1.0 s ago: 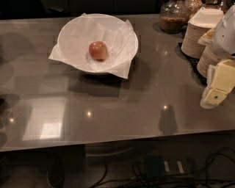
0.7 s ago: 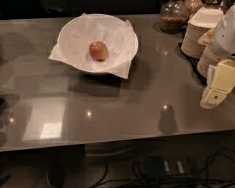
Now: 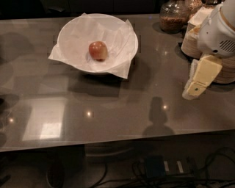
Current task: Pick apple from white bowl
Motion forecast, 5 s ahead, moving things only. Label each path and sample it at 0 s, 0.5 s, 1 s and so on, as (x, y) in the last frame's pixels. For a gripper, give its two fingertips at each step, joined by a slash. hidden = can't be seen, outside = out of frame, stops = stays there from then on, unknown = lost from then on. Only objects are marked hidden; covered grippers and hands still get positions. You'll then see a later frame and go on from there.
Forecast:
robot gripper with cream fingers: (187, 96)/(188, 35) (164, 84)/(171, 32) (144, 74)/(154, 28) (126, 65)/(137, 24) (109, 59)/(118, 20) (106, 59)/(115, 20) (104, 60)/(109, 22) (102, 60)/(103, 25) (100, 61)/(96, 28) (98, 60)/(94, 33) (99, 61)/(94, 35)

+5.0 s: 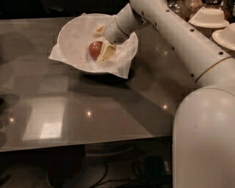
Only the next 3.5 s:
robot gripper with cream fingers: (99, 61)/(94, 35) (99, 62)/(94, 35) (99, 62)/(93, 37) (99, 62)/(92, 39) (98, 61)/(92, 41) (100, 61)/(93, 42) (102, 59)/(95, 40) (104, 57)/(96, 38)

